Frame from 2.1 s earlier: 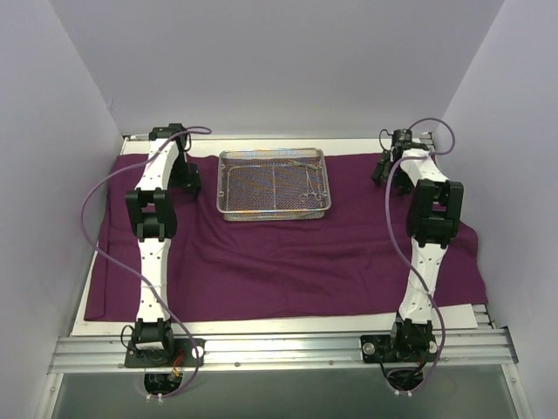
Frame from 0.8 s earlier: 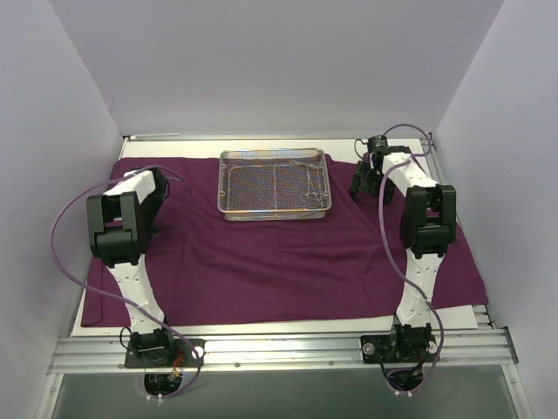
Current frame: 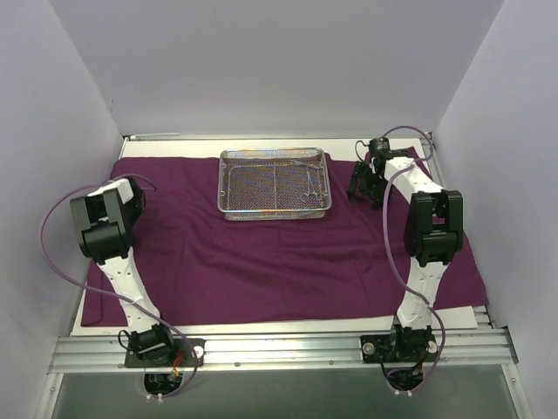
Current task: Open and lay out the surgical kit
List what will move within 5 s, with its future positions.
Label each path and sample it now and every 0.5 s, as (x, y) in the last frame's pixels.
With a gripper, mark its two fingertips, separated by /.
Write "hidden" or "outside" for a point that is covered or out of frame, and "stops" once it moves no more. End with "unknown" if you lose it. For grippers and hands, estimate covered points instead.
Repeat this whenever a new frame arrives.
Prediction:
steel tweezers: (304, 164) (304, 164) (304, 164) (304, 164) (304, 164) (304, 164) (304, 164) (304, 164) (309, 163) (315, 162) (316, 162)
robot's left gripper: (106, 266)/(106, 266) (85, 265)/(85, 265) (104, 258)/(104, 258) (96, 269)/(96, 269) (84, 261)/(84, 261) (116, 244)/(116, 244) (143, 220)/(159, 217) (167, 203)/(185, 200) (177, 197)/(193, 193) (178, 195)/(195, 192) (145, 197)/(150, 196)
robot's right gripper: (351, 199)/(371, 206) (348, 199)/(368, 207) (347, 200)/(366, 207) (350, 205)/(369, 212) (349, 205)/(368, 213) (364, 187)/(384, 196) (369, 175)/(391, 182) (372, 170)/(393, 176) (388, 168)/(407, 176) (395, 167)/(415, 175) (383, 154)/(405, 164)

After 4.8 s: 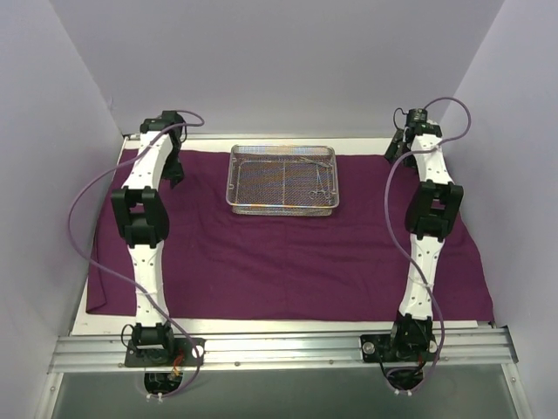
robot's left gripper: (151, 191)/(170, 189) (133, 239)/(133, 239) (108, 256)/(108, 256) (105, 268)/(105, 268) (101, 273)/(101, 273) (83, 281)/(83, 281) (75, 284)/(75, 284) (69, 269)/(69, 269) (92, 272)/(92, 272) (79, 296)/(79, 296) (103, 251)/(110, 252)
robot's right gripper: (392, 162)/(413, 172) (347, 161)/(369, 169) (324, 186)/(345, 194) (323, 184)/(345, 191) (325, 188)/(347, 196) (328, 188)/(350, 196) (329, 188)/(351, 196) (329, 187)/(350, 195) (329, 189)/(350, 197) (330, 191)/(351, 198) (342, 190)/(363, 199)

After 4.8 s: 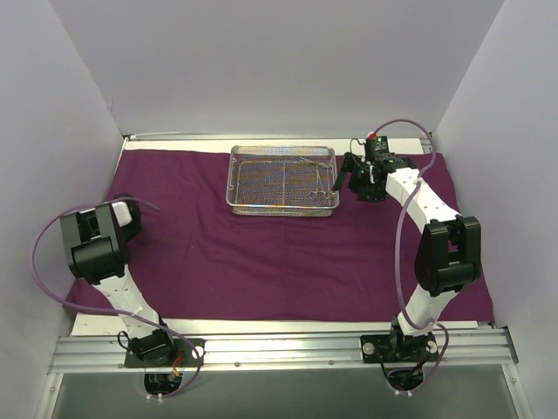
robot's left gripper: (92, 273)/(92, 273) (115, 204)/(128, 203) (168, 189)/(178, 189) (186, 205)/(194, 203) (184, 210)/(189, 207) (182, 212)/(187, 209) (195, 184)/(203, 182) (208, 186)/(217, 184) (221, 190)/(229, 188) (228, 200)/(236, 198) (230, 198)/(234, 197)
robot's right gripper: (335, 189)/(357, 198) (362, 184)/(386, 195) (369, 181)/(393, 190) (366, 181)/(389, 188) (367, 172)/(389, 177) (362, 165)/(383, 170) (369, 155)/(392, 164) (323, 167)/(346, 172) (322, 179)/(345, 183) (322, 185)/(343, 188) (331, 180)/(333, 180)

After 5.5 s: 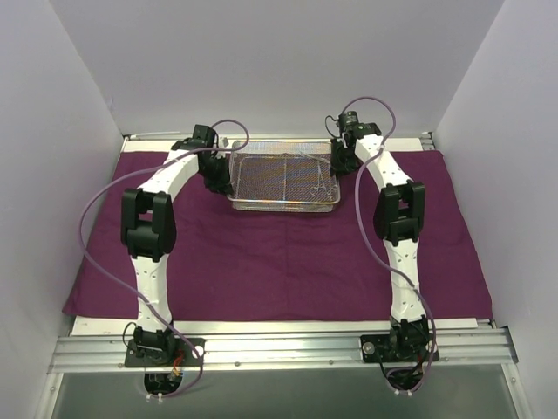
wire mesh tray: (283, 176) (278, 172) (276, 183) (275, 189) (270, 176) (268, 229) (267, 237) stops
ring-handled steel forceps: (320, 180) (315, 175) (314, 186) (313, 191) (309, 178) (310, 231) (307, 237) stops
steel tweezers: (316, 158) (311, 152) (310, 163) (309, 169) (303, 155) (303, 208) (301, 211) stops
slim steel instrument: (314, 206) (310, 203) (309, 213) (309, 218) (303, 208) (304, 260) (303, 266) stops
robot's left gripper: (230, 194)/(233, 193) (219, 187)/(223, 187) (220, 207)/(223, 206) (222, 209)/(225, 209) (210, 195)/(213, 194) (206, 251)/(209, 251) (203, 262)/(214, 260) (198, 237)/(214, 235) (217, 219)/(228, 219) (225, 213)/(234, 213) (223, 213)/(232, 213)
robot's right gripper: (332, 175)/(334, 175) (325, 169)/(327, 170) (326, 189)/(329, 189) (325, 188)/(328, 188) (321, 176)/(323, 177) (322, 226)/(324, 226) (314, 233)/(325, 232) (306, 221)/(325, 219) (299, 251)/(312, 243) (289, 220)/(301, 212) (293, 213)/(299, 209)

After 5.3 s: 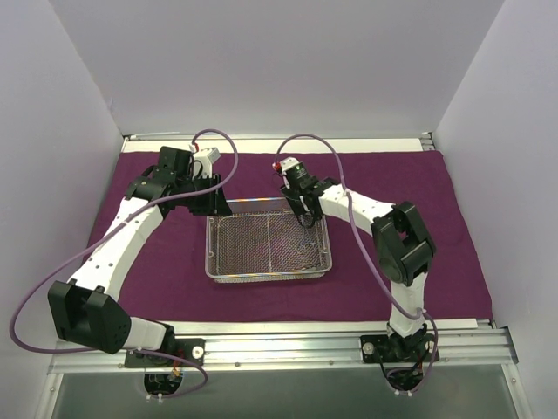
ring-handled steel forceps: (308, 237) (308, 237) (308, 237) (307, 238) (306, 240) (304, 240) (298, 242) (295, 243) (293, 242) (289, 240) (279, 240)
robot's left gripper: (224, 213)/(232, 213) (224, 212)/(232, 212) (226, 213)/(234, 213) (229, 215)/(236, 214) (229, 215)/(236, 215) (229, 216)/(239, 215) (232, 214)/(242, 213) stops
robot's right gripper: (299, 208)/(304, 205) (298, 214)/(305, 210) (296, 212)/(296, 211) (293, 222)/(298, 220) (295, 233)/(300, 230) (295, 231)/(296, 231) (283, 219)/(283, 219) (285, 230)/(295, 227) (288, 236)/(290, 235) (284, 234)/(285, 234) (281, 223)/(281, 223)

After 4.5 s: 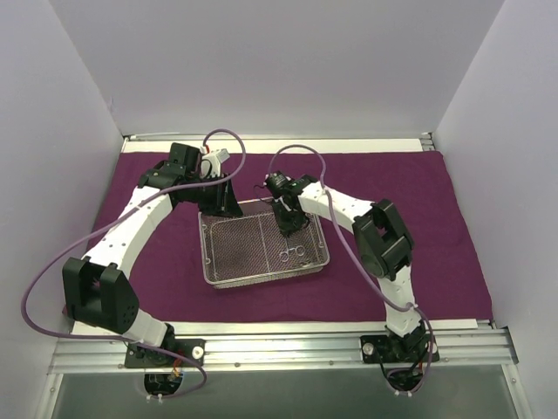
steel tweezers: (290, 215) (290, 215) (290, 215) (289, 216) (285, 216) (284, 210) (300, 183) (356, 158) (383, 173) (361, 165) (308, 171)
robot's left gripper: (233, 215)/(243, 214) (234, 215)/(244, 214) (235, 218)/(244, 217) (234, 218)/(244, 218) (234, 219)/(244, 218) (234, 219)/(244, 218) (235, 220)/(244, 219) (234, 225)/(244, 225) (235, 228)/(244, 227) (239, 217)/(248, 217) (260, 185)/(272, 188)
robot's right gripper: (285, 235)/(286, 235) (281, 224)/(281, 224) (287, 214)/(293, 212) (288, 216)/(295, 214) (286, 218)/(286, 218) (284, 211)/(284, 211) (299, 183)/(299, 184) (357, 156)/(357, 157) (390, 179)/(390, 180) (369, 168)/(369, 169) (304, 168)/(304, 169)

